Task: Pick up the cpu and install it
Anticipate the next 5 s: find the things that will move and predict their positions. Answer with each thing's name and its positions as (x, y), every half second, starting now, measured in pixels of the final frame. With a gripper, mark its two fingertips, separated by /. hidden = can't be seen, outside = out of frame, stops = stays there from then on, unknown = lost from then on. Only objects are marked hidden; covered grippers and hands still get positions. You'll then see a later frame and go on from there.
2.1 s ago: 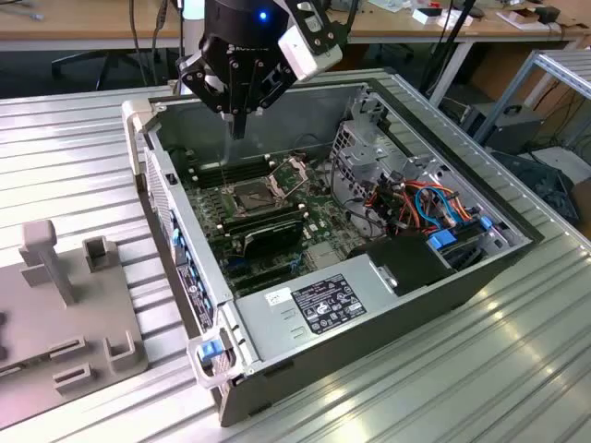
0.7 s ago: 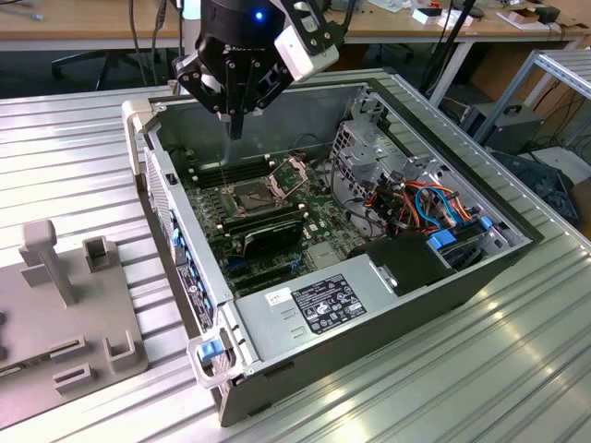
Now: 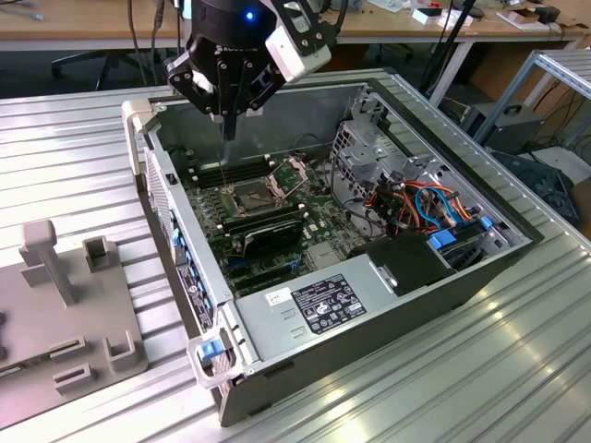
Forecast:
gripper: (227, 137)/(227, 137) (222, 138)/(222, 138) (218, 139)/(217, 139) (212, 140)/(211, 140) (206, 141)/(205, 141) (199, 142)/(198, 142) (191, 143)/(191, 143) (188, 144)/(187, 144) (188, 144)/(187, 144) (180, 145)/(179, 145) (170, 147)/(169, 147)

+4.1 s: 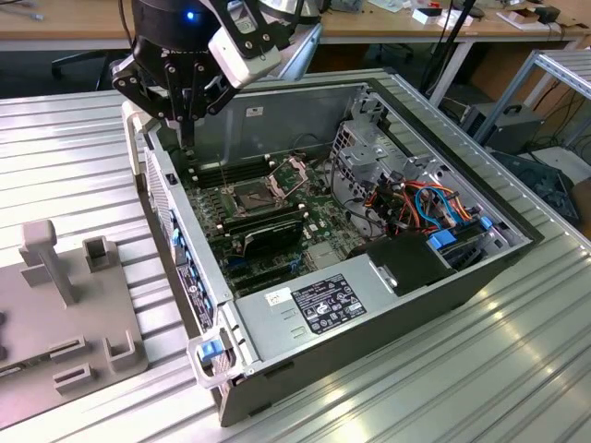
gripper: (187, 144)/(186, 144) (178, 145)/(177, 145) (168, 147)/(168, 147) (159, 148)/(158, 148) (152, 150)/(152, 150) (150, 150)/(150, 150) (150, 150)/(149, 150) (148, 150)/(147, 150) (140, 152)/(140, 152) (130, 153)/(129, 153) (123, 154)/(123, 154)

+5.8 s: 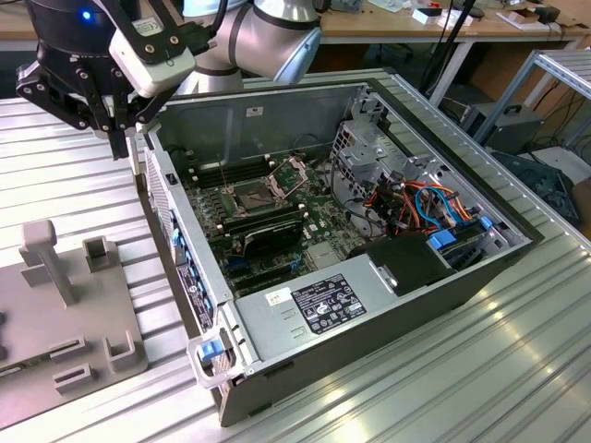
gripper: (121, 155)/(121, 155) (120, 155)/(120, 155) (120, 155)/(119, 155) (116, 156)/(116, 156) (115, 156)/(115, 156) (113, 156)/(113, 156) (113, 156)/(112, 156) (113, 156)/(112, 156) (110, 157)/(109, 157) (106, 157)/(106, 158) (104, 158)/(103, 158)

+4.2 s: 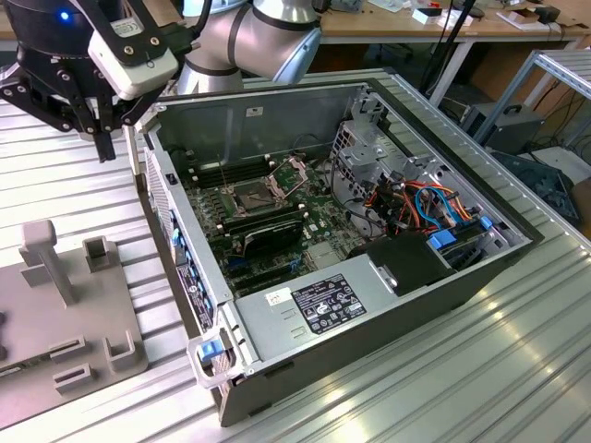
gripper: (108, 157)/(107, 157) (105, 158)/(104, 158) (103, 158)/(102, 158) (103, 158)/(102, 158) (102, 158)/(102, 158) (98, 159)/(97, 159) (96, 159)/(96, 159) (95, 159)/(94, 160) (93, 160)/(92, 160) stops

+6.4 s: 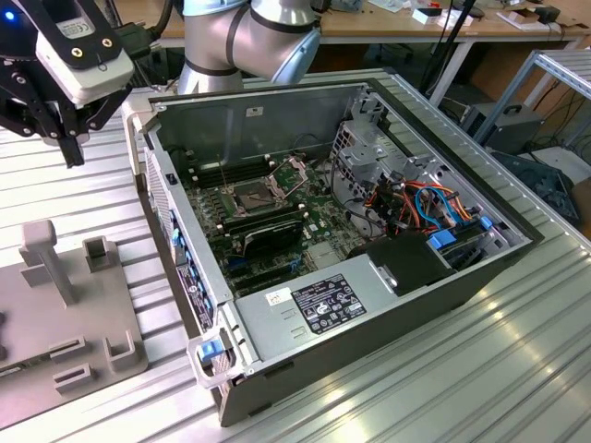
gripper: (76, 163)/(75, 163) (69, 164)/(68, 164) (59, 166)/(58, 166) (49, 167)/(48, 168) (43, 168)/(42, 169) (38, 169)/(37, 169) (37, 169)/(36, 170) (36, 170)/(36, 170) (35, 170)/(35, 170) (29, 171)/(28, 171) (23, 172)/(22, 172)

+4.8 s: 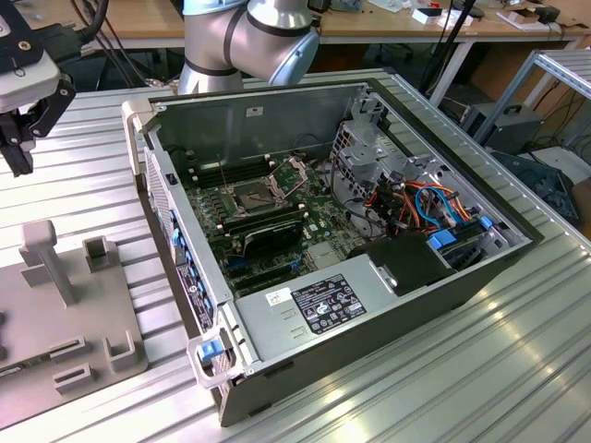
gripper: (25, 171)/(25, 172) (19, 173)/(19, 173) (18, 173)/(17, 173) (15, 173)/(14, 173) (11, 174)/(10, 174) (10, 174)/(9, 174) (4, 176)/(3, 176) outside outside outside outside

